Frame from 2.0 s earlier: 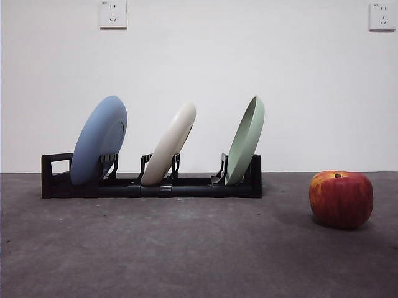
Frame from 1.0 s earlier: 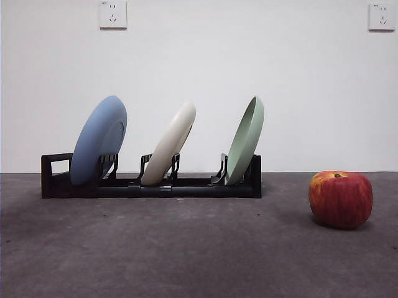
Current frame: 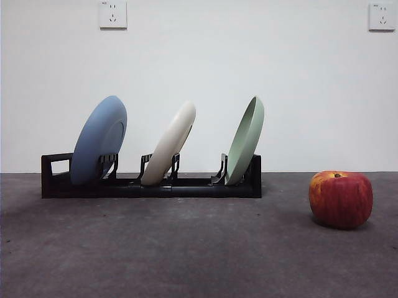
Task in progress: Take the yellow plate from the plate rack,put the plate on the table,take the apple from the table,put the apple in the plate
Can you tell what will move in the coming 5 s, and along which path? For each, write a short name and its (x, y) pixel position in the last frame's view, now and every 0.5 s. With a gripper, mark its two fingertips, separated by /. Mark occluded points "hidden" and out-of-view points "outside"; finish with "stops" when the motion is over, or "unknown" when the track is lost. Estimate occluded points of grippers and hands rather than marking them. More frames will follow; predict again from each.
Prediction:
cream plate: (169, 143) (169, 143) (169, 143) (169, 143) (171, 131) (175, 108) (163, 56) (158, 41) (150, 191) (162, 225) (160, 226)
left gripper: outside (150, 52)/(185, 29) (162, 117)/(196, 107) (181, 117)/(194, 113) (184, 101)/(193, 99) (183, 74)/(191, 73) (171, 16)/(178, 17) (173, 11)/(175, 20) (164, 197)/(165, 209) (175, 236)/(180, 260) (196, 102)/(214, 114)

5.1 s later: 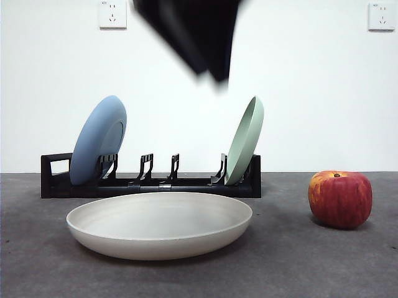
red apple: (341, 199) (341, 199) (341, 199) (342, 200) (292, 131) (216, 137) (173, 199) (171, 203) (169, 202) stops
right gripper: outside (329, 64)/(384, 92) (307, 169)/(364, 172) (314, 204)/(369, 198) (266, 133)/(315, 134) (189, 141)/(239, 138) (144, 205)/(199, 195) (139, 210)/(201, 203) (150, 158)/(217, 166) (185, 32)/(251, 66) outside

